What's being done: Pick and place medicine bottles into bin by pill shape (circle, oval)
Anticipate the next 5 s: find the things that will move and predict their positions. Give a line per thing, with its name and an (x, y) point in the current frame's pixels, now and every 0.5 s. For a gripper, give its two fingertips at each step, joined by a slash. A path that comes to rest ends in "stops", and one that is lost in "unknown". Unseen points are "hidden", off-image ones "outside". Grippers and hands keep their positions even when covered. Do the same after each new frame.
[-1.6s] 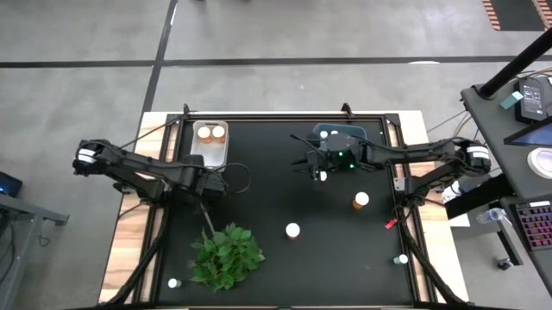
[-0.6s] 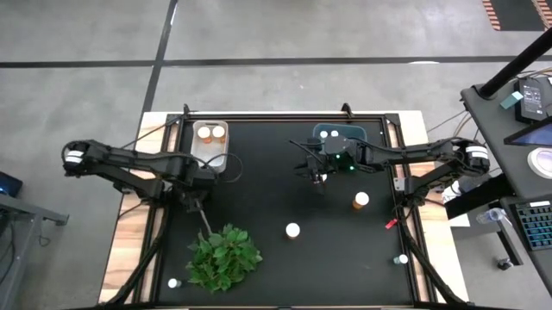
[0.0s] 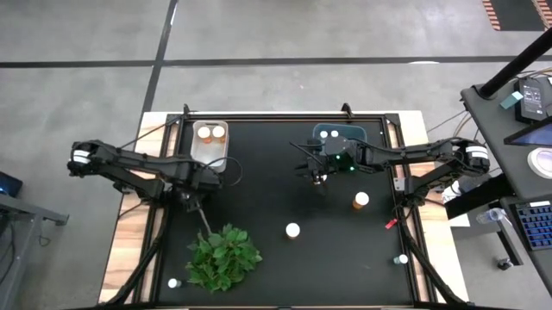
leafy potted plant: (219, 249) (230, 227) (240, 204) (262, 175) (282, 162) (295, 158) (282, 150) (263, 132) (266, 133) stops
left gripper: (202, 204)/(197, 206) (210, 193)/(206, 196) (219, 182)/(216, 186) (238, 165)/(237, 170) (259, 164)/(258, 168) (275, 166)/(275, 170) (273, 162)/(273, 166) (267, 166)/(265, 172) (251, 203)/(242, 215) (235, 239)/(218, 257) (197, 285)/(173, 294)
right gripper: (294, 168)/(298, 175) (294, 168)/(298, 175) (294, 168)/(298, 175) (299, 168)/(301, 174) (310, 164)/(312, 171) (320, 161)/(321, 168) stops

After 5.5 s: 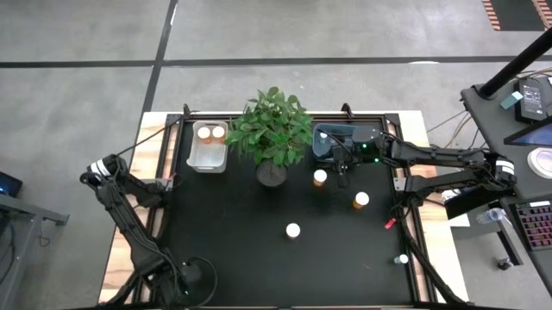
small clear vial with white cap: hidden hidden hidden hidden hidden hidden hidden (247, 231) (261, 214) (265, 211) (268, 209)
left gripper: (189, 283)/(166, 292) (186, 283)/(167, 290) (184, 282)/(169, 288) (181, 282)/(171, 287) (180, 282)/(171, 286) (189, 281)/(181, 285) (204, 277)/(195, 282) (246, 226)/(241, 233) (258, 209)/(256, 217) (262, 206)/(260, 214) (265, 205)/(263, 214)
right gripper: (316, 160)/(317, 167) (316, 160)/(317, 167) (316, 160)/(317, 167) (316, 160)/(317, 167) (316, 160)/(317, 167) (316, 160)/(317, 167) (316, 160)/(317, 168) (314, 164)/(316, 175) (307, 188)/(311, 202) (285, 200)/(290, 217) (271, 203)/(276, 219)

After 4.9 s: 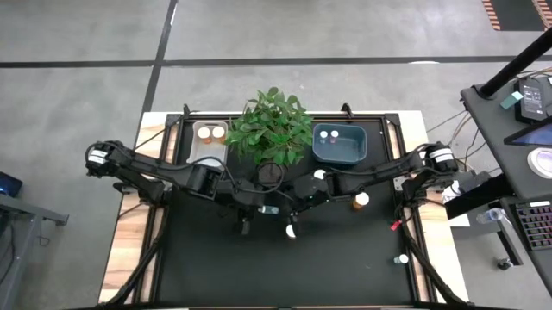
small clear vial with white cap: (268, 209) (269, 210) hidden hidden hidden hidden hidden (349, 150) stops
left gripper: (265, 205)/(263, 214) (265, 206)/(263, 214) (255, 191)/(252, 205) (244, 176)/(240, 195) (236, 169)/(232, 188) (233, 169)/(229, 187) (238, 173)/(233, 191) (265, 193)/(258, 213) (290, 222)/(280, 241) (297, 223)/(289, 243) (298, 224)/(290, 244)
right gripper: (271, 202)/(276, 220) (273, 206)/(275, 215) (297, 185)/(300, 193) (322, 164)/(325, 171) (340, 144)/(343, 151) (345, 147)/(351, 155) (342, 149)/(349, 163) (337, 172)/(340, 188) (345, 184)/(344, 202) stops

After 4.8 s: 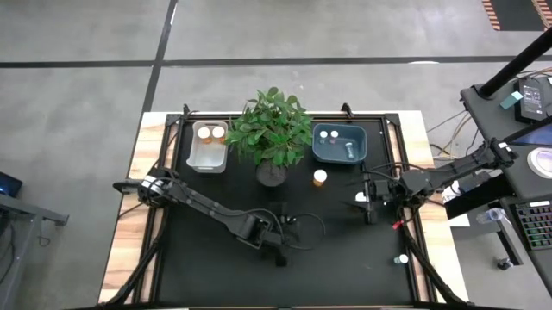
amber pill bottle with white cap: hidden hidden hidden (292, 232) (289, 229) (255, 206) (218, 175) (199, 151) hidden hidden hidden
left gripper: (298, 224)/(290, 245) (298, 223)/(290, 244) (298, 224)/(291, 243) (295, 226)/(291, 239) (291, 223)/(286, 236) (257, 200)/(253, 213) (219, 170)/(218, 182) (199, 145)/(206, 156) (207, 144)/(210, 156) stops

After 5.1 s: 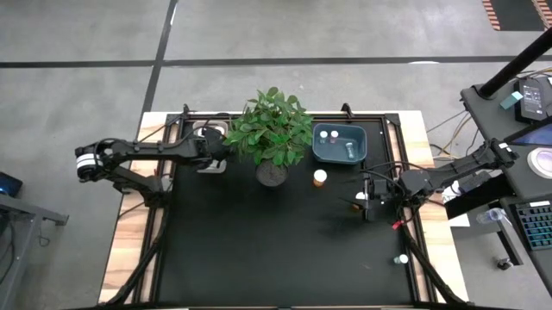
amber pill bottle with white cap: (361, 201) (361, 201) (361, 201) (361, 201) (361, 201) hidden hidden hidden hidden (329, 210) (309, 219)
left gripper: (206, 144)/(208, 156) (207, 142)/(208, 158) (209, 141)/(210, 160) (219, 151)/(217, 170) (226, 166)/(219, 185) (230, 167)/(222, 188) (231, 169)/(224, 191) (232, 176)/(226, 198) (235, 188)/(231, 210) (238, 200)/(237, 221) (244, 207)/(241, 229)
right gripper: (342, 182)/(339, 198) (342, 182)/(339, 198) (342, 182)/(339, 198) (339, 180)/(336, 195) (342, 186)/(344, 200) (352, 194)/(360, 209) (354, 197)/(362, 208) (350, 198)/(358, 208) (339, 200)/(347, 211) (328, 202)/(336, 213) (309, 211)/(316, 223)

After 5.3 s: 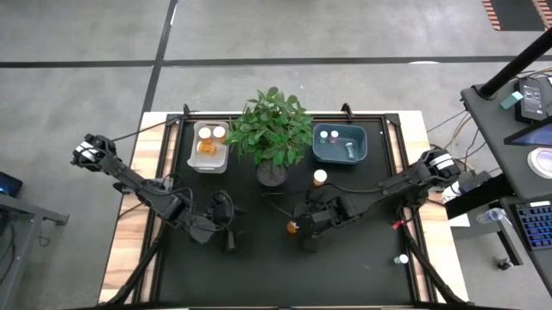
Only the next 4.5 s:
amber pill bottle with white cap: (296, 225) (301, 224) (288, 228) (277, 230) (267, 232) stops
left gripper: (247, 211)/(244, 232) (248, 209)/(247, 230) (248, 210)/(247, 230) (246, 215)/(243, 235) (251, 222)/(248, 243) (257, 224)/(254, 244) (259, 225)/(257, 241) stops
right gripper: (296, 217)/(303, 229) (301, 216)/(307, 228) (289, 220)/(294, 233) (279, 223)/(283, 236) (270, 224)/(274, 237) (267, 224)/(271, 238) (267, 223)/(271, 237) (267, 222)/(271, 239) (267, 216)/(274, 240) (280, 220)/(288, 246)

